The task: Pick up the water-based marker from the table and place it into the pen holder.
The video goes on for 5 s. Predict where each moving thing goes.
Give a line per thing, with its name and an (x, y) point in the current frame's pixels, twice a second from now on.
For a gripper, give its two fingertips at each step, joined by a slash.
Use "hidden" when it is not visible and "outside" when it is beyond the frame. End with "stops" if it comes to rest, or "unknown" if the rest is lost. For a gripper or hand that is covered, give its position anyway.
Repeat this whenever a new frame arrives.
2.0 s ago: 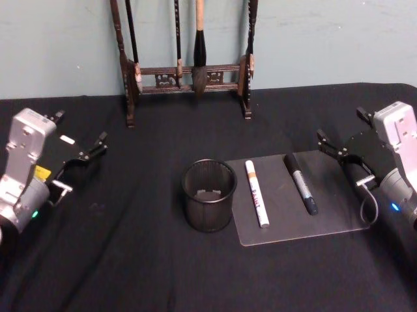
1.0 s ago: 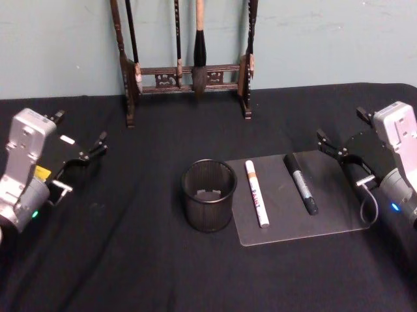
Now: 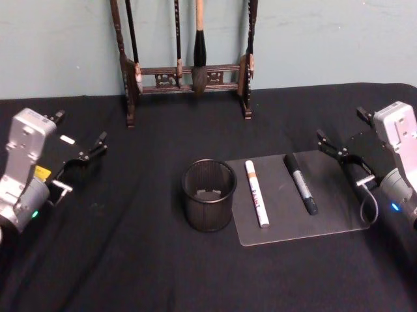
robot's right gripper: (322, 136)/(360, 115) (322, 136)/(360, 115) (323, 135)/(361, 114) (323, 139)/(360, 122) (296, 152)/(330, 134) (282, 169)/(314, 152) (282, 175)/(314, 159) (282, 179)/(314, 163) (281, 180)/(313, 164) stops

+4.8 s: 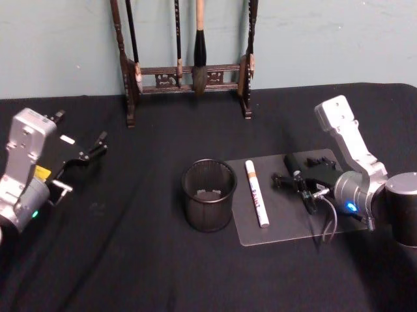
black and grey marker: (301, 184) (301, 184) (301, 184) (300, 182) (301, 174) (300, 138) (275, 129) (244, 131) (217, 138) (203, 144) (195, 151)
robot's right gripper: (279, 180)/(311, 165) (279, 181)/(311, 165) (284, 178)/(305, 167) (291, 174)/(299, 171) (291, 165)/(299, 161) (288, 126)/(297, 121) (267, 112)/(275, 106) (230, 122)/(237, 115) (205, 128)/(212, 120) (191, 134)/(198, 127) (186, 145)/(192, 137)

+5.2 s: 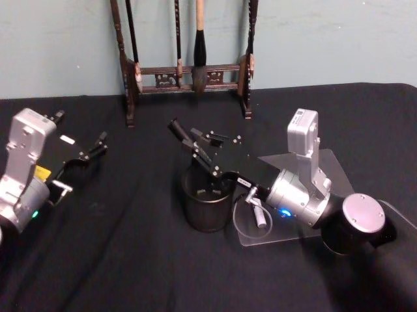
black and grey marker: (195, 152) (200, 182) (205, 181) stops
robot's right gripper: (186, 146)/(192, 138) (181, 149)/(195, 133) (176, 157)/(201, 126) (184, 151)/(210, 121) (228, 131)/(258, 104) (255, 146)/(287, 125) (242, 164)/(272, 144) (237, 174)/(267, 155) (236, 182)/(265, 163) (235, 184)/(264, 166) (235, 188)/(264, 170)

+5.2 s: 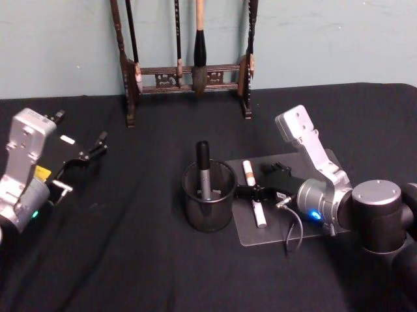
white paint marker: (254, 194) (254, 194) (254, 194) (254, 194) (254, 194) (258, 192) (261, 190) (258, 169) (254, 147) (233, 139) (209, 144)
robot's right gripper: (235, 189)/(264, 170) (235, 189)/(264, 170) (234, 189)/(263, 170) (234, 189)/(263, 170) (236, 188)/(261, 171) (243, 183)/(255, 176) (247, 182)/(252, 178) (247, 164)/(253, 161) (245, 133)/(251, 129) (220, 121)/(226, 116) (196, 130)/(201, 126)

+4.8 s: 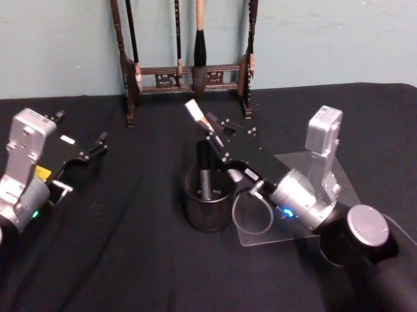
black and grey marker: (205, 181) (205, 181) (205, 181) (205, 181) (206, 181) (214, 181) stops
white paint marker: (214, 140) (206, 145) (202, 148) (198, 153) (197, 165) (204, 180) (206, 183) stops
robot's right gripper: (201, 127)/(206, 122) (193, 133)/(199, 128) (189, 134)/(194, 129) (186, 137)/(192, 132) (183, 138)/(194, 128) (175, 144)/(200, 122) (178, 139)/(208, 114) (213, 114)/(246, 90) (267, 121)/(303, 104) (281, 143)/(316, 125) (280, 144)/(315, 125)

